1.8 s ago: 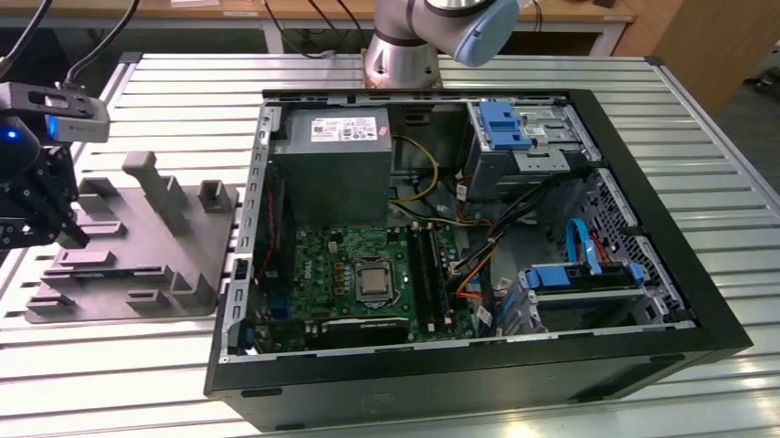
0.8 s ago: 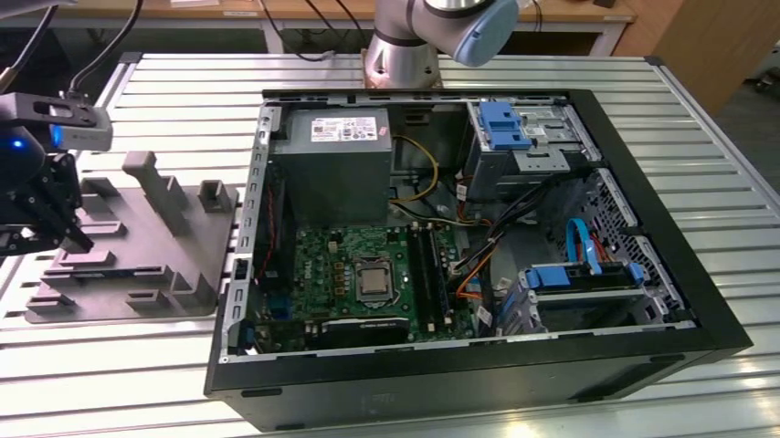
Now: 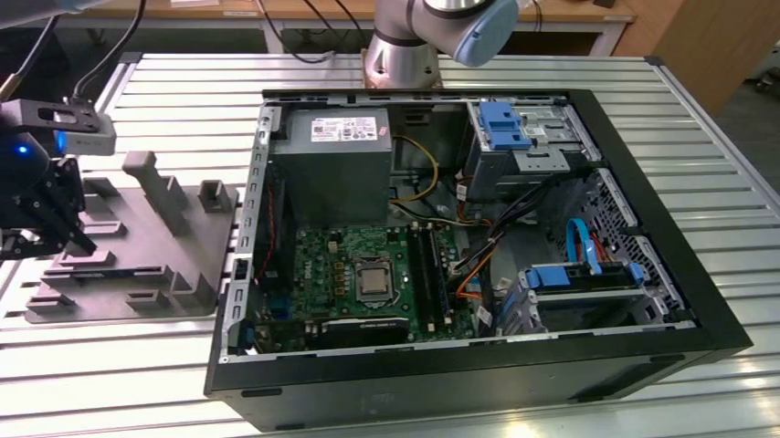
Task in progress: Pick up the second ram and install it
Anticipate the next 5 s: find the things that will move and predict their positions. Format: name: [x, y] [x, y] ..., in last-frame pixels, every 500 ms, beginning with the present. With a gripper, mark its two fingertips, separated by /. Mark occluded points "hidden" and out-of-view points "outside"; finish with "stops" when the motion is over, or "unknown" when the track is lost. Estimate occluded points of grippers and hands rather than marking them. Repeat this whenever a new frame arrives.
gripper: [99, 261]/[99, 261] [102, 264]/[102, 264] [104, 266]/[104, 266] [107, 269]/[107, 269] [108, 270]/[108, 270] [109, 272]/[109, 272] [110, 273]/[110, 273] [111, 274]/[111, 274] [111, 274]/[111, 275] [113, 270]/[110, 279] [115, 265]/[107, 284]

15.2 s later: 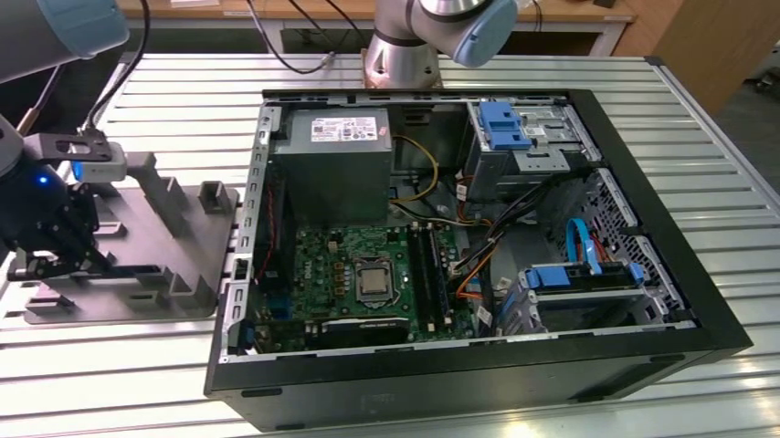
RAM stick: [104, 273] [97, 265] [90, 257] [81, 248] [73, 239] [64, 230] [55, 221] [46, 211] [37, 202] [27, 192] [18, 183]
gripper: [114, 276]/[113, 277] [109, 272]/[109, 273] [97, 261]/[96, 262] [88, 253]/[87, 254] [78, 244]/[78, 245] [68, 235]/[68, 236] [57, 225]/[56, 226] [45, 215]/[45, 216] [34, 204]/[34, 206] [26, 197]/[25, 198] [17, 189]/[16, 190]

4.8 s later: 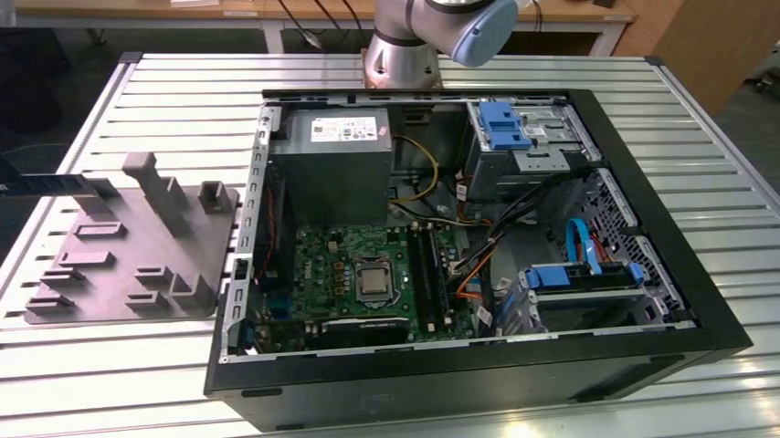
RAM stick: [22, 186] [12, 178] [12, 178] [16, 177] [27, 175] [38, 173] [49, 171] [63, 170] [76, 169] [92, 168] [115, 168]
gripper: [20, 192]/[20, 193] [14, 186]/[13, 187] [14, 186]/[14, 187] [26, 185]/[26, 186] [43, 185]/[43, 186] [54, 184]/[53, 185] [48, 177]/[47, 179] [58, 177]/[57, 178] [80, 176]/[79, 177] [104, 176]/[103, 177] [128, 175]/[128, 176]

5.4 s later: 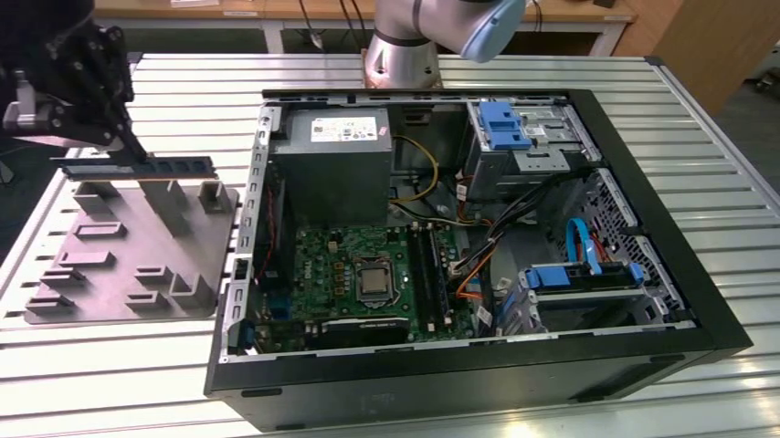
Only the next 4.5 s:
RAM stick: [135, 168] [161, 168] [186, 168] [212, 167] [237, 167] [262, 166] [286, 165] [311, 164] [336, 164] [362, 164]
gripper: [149, 174]/[148, 176] [174, 174]/[173, 175] [198, 173]/[198, 174] [223, 173]/[222, 174] [248, 172]/[247, 173] [272, 171]/[272, 172] [296, 171]/[296, 172] [320, 170]/[320, 171] [344, 169]/[344, 171] [367, 169]/[367, 170]

